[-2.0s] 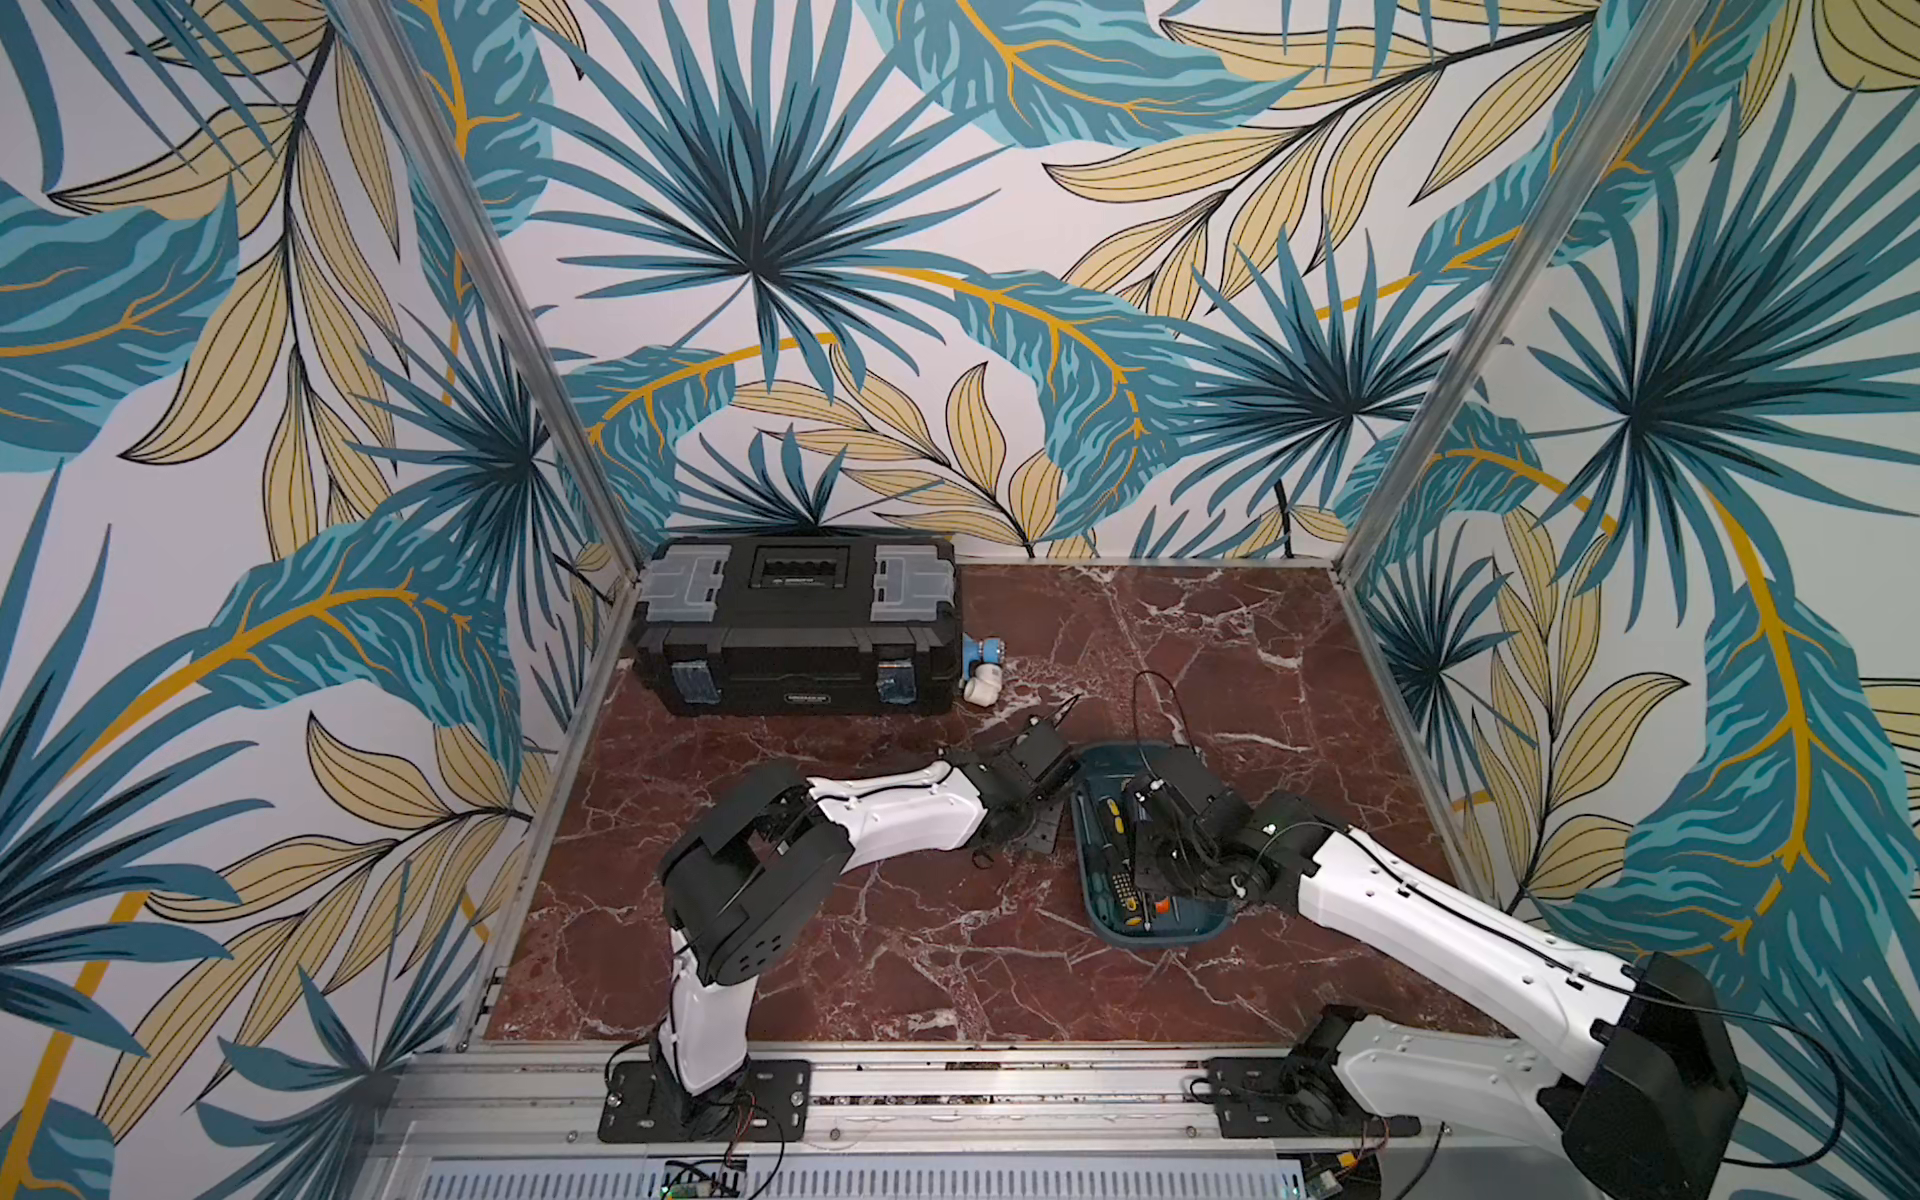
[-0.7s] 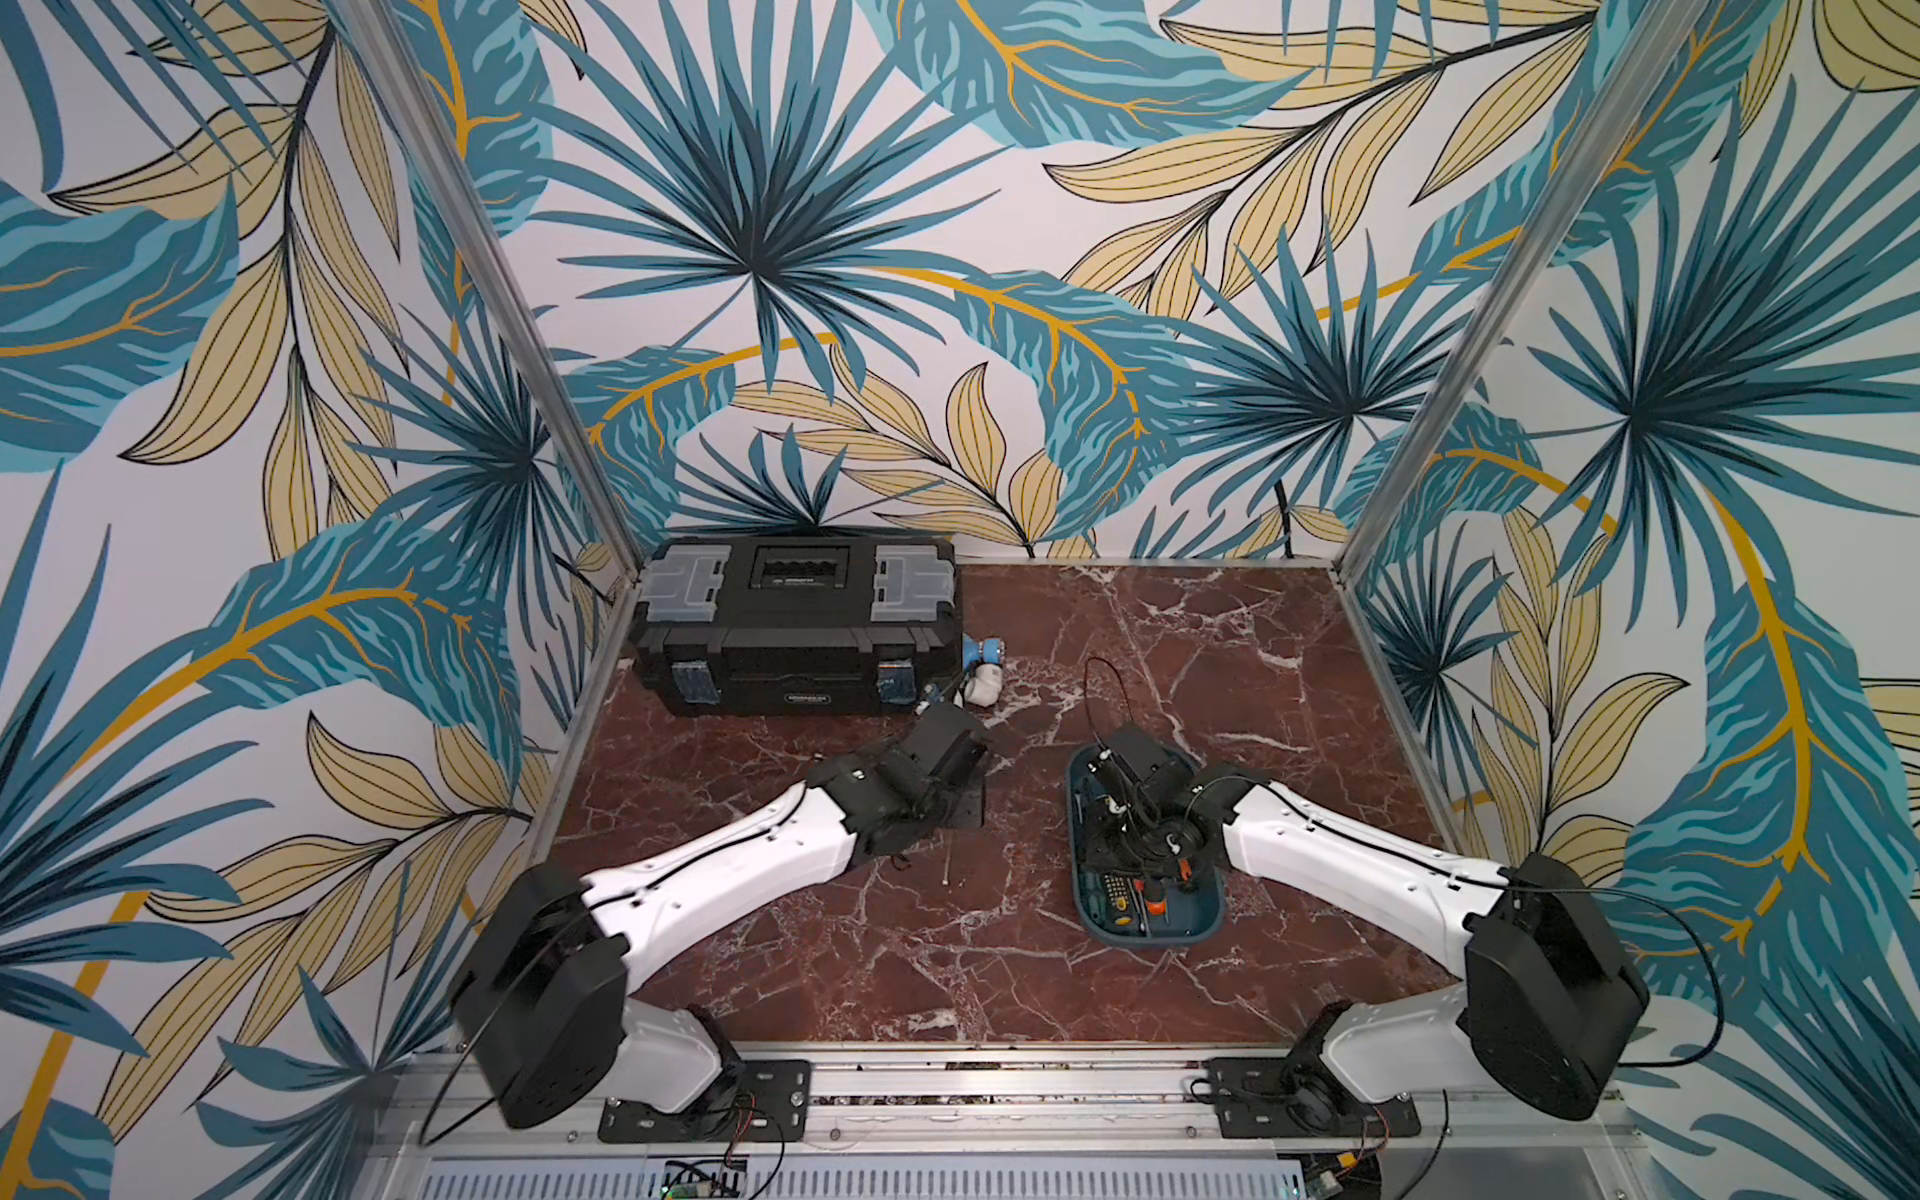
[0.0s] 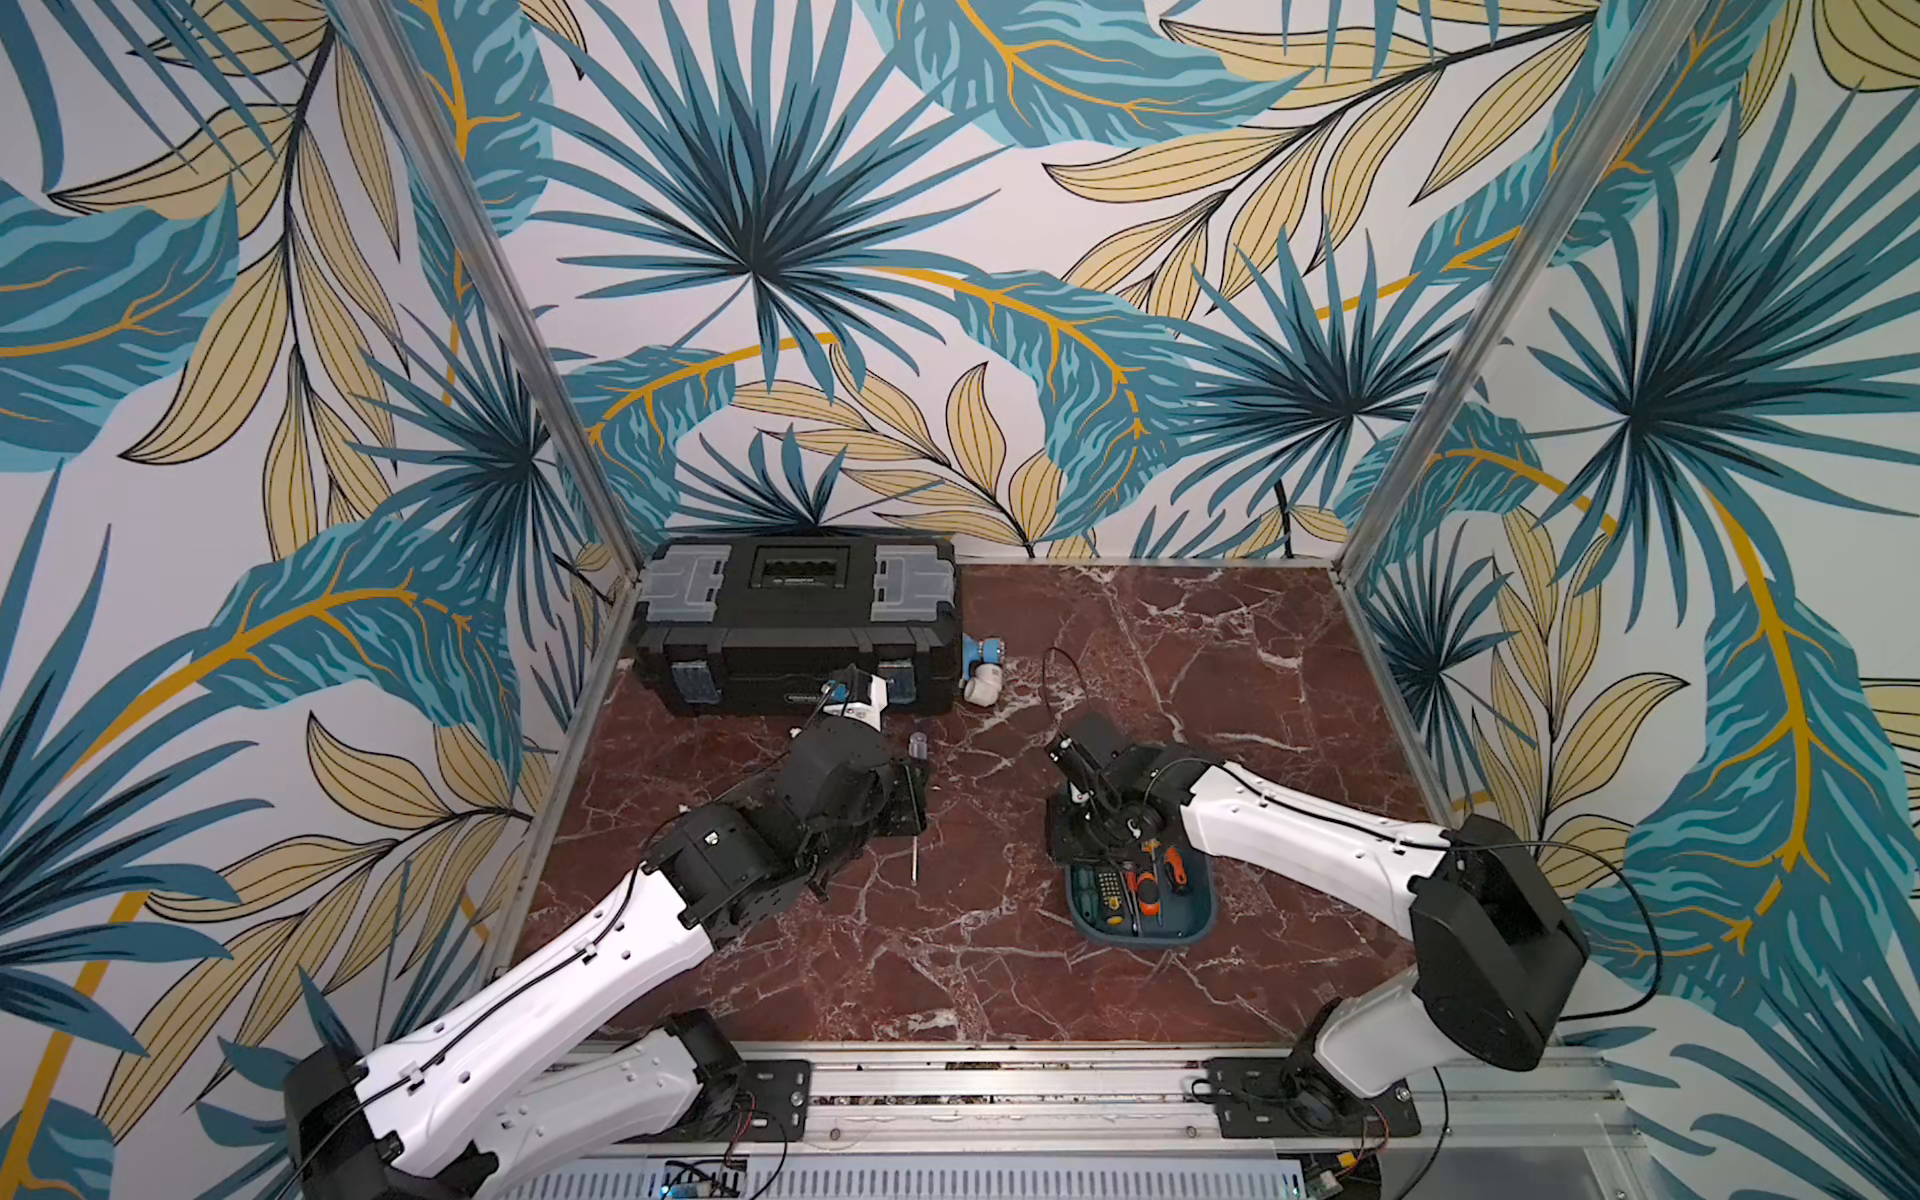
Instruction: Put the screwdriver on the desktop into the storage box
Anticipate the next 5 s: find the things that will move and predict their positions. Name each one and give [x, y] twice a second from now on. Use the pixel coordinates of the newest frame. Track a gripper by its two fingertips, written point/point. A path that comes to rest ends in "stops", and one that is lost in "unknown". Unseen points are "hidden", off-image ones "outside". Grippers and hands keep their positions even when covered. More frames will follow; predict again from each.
clear-handled screwdriver: [915, 798] [915, 800] [929, 798] [976, 785] [1011, 773] [1023, 771] [1041, 793] [1048, 804] [1051, 806] [1054, 797] [1057, 787]
teal storage box with tools: [1137, 846] [1112, 848] [1098, 849] stops
left gripper: [909, 774]/[927, 780] [909, 776]/[927, 782] [922, 772]/[940, 778] [967, 757]/[980, 768] [1002, 743]/[1011, 758] [1014, 741]/[1023, 756] [1035, 750]/[1041, 767] [1044, 753]/[1050, 771] stops
right gripper: [1050, 849]/[1071, 858] [1023, 861]/[1046, 870] [1014, 853]/[1037, 863] [1015, 840]/[1032, 855] [1014, 832]/[1026, 850] [1018, 817]/[1030, 837] [1044, 839]/[1058, 858] [1054, 849]/[1069, 867] [1058, 848]/[1073, 866] [1074, 839]/[1084, 862] [1091, 829]/[1096, 857]

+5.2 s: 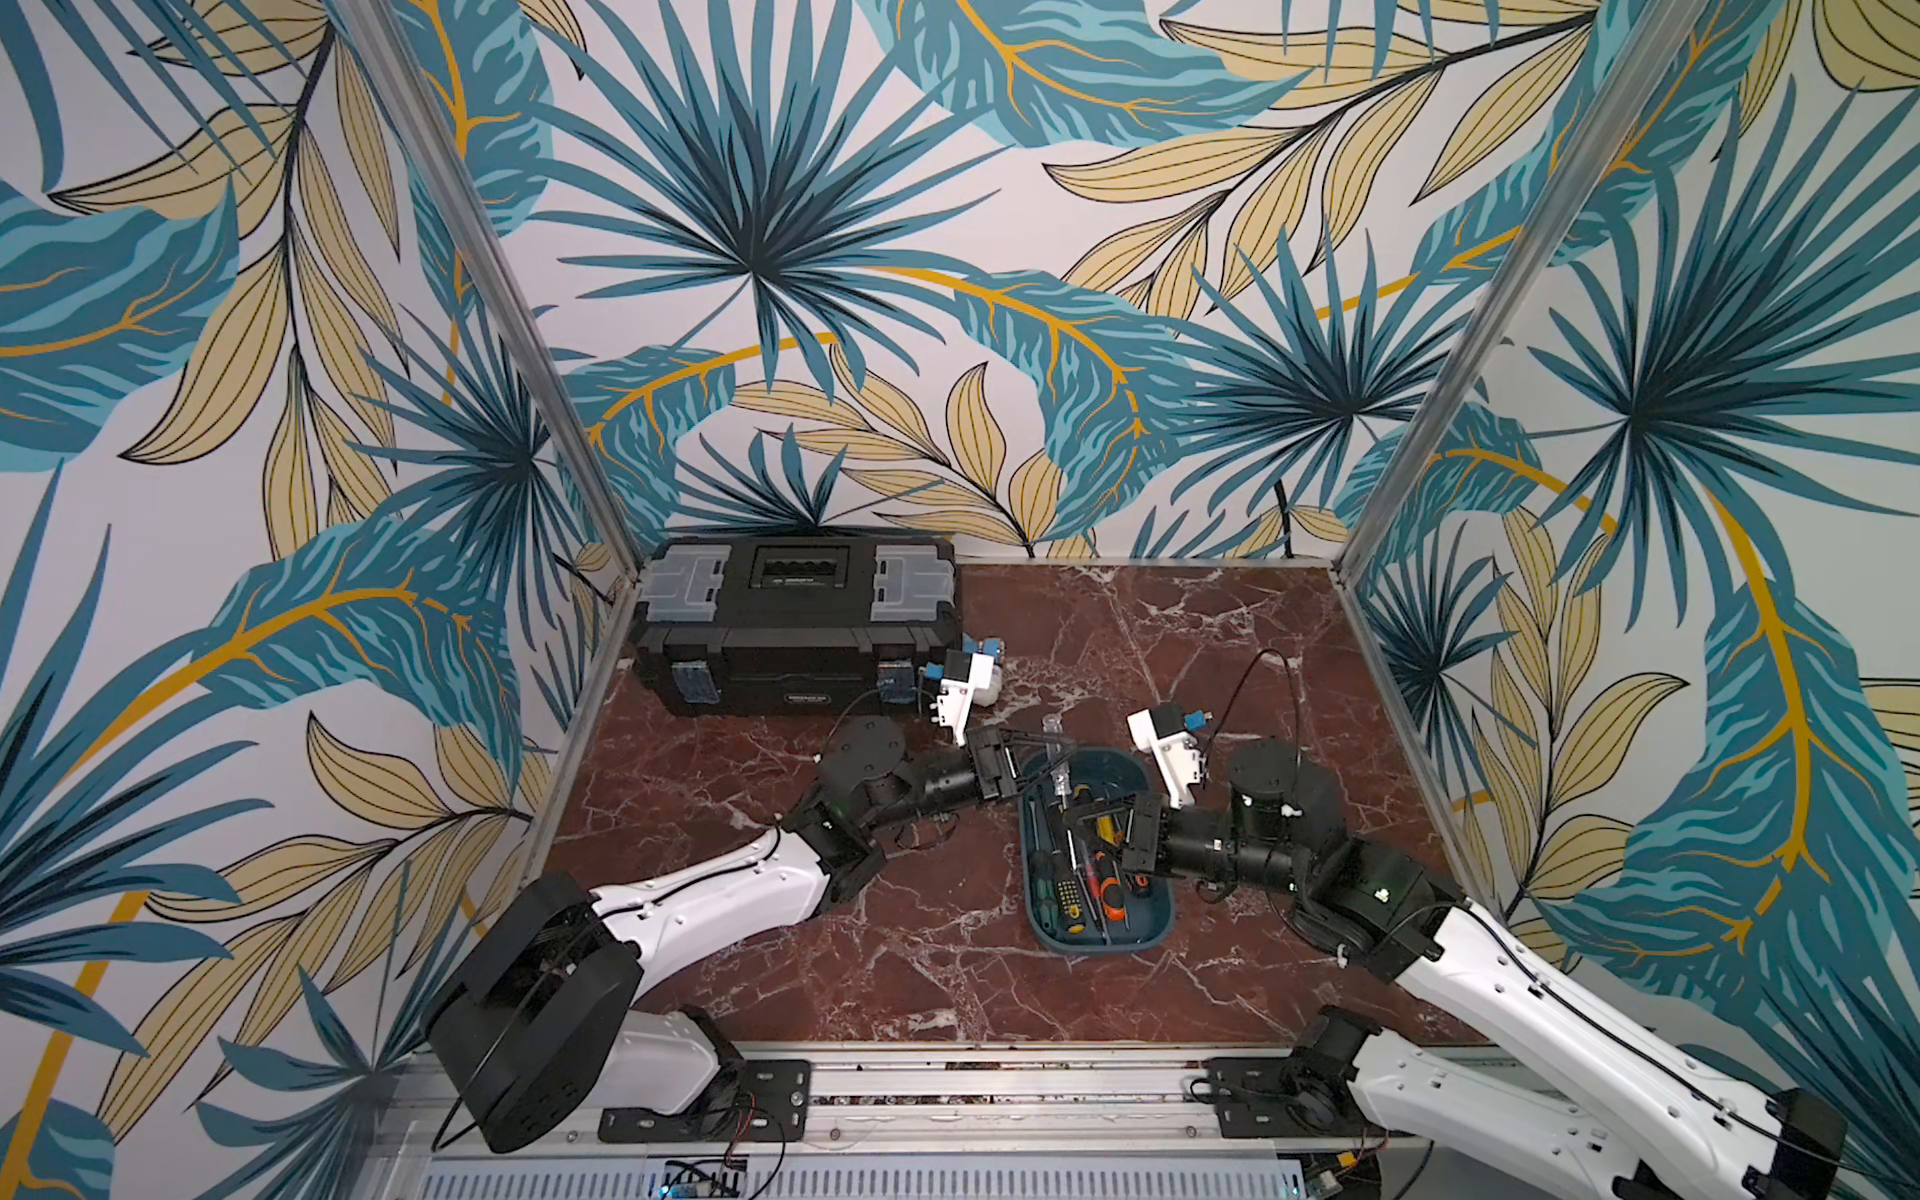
clear-handled screwdriver: [1059, 783] [1059, 783] [1089, 792] [1089, 819] [1089, 840] stops
left gripper: [1053, 750]/[1059, 765] [1053, 750]/[1059, 765] [1068, 747]/[1071, 774] [1015, 750]/[1016, 787] [975, 755]/[974, 799] [987, 764]/[983, 805] [986, 770]/[980, 809] [971, 762]/[969, 803] [872, 746]/[889, 782] [647, 755]/[662, 789] [750, 729]/[789, 741]
right gripper: [1098, 825]/[1101, 855] [1089, 822]/[1092, 852] [1104, 825]/[1110, 855] [1116, 838]/[1125, 867] [1122, 849]/[1135, 876] [1111, 849]/[1126, 876] [1122, 838]/[1135, 868] [1167, 790]/[1171, 832] [1216, 777]/[1210, 816] [1275, 755]/[1266, 794] [1233, 729]/[1218, 765]

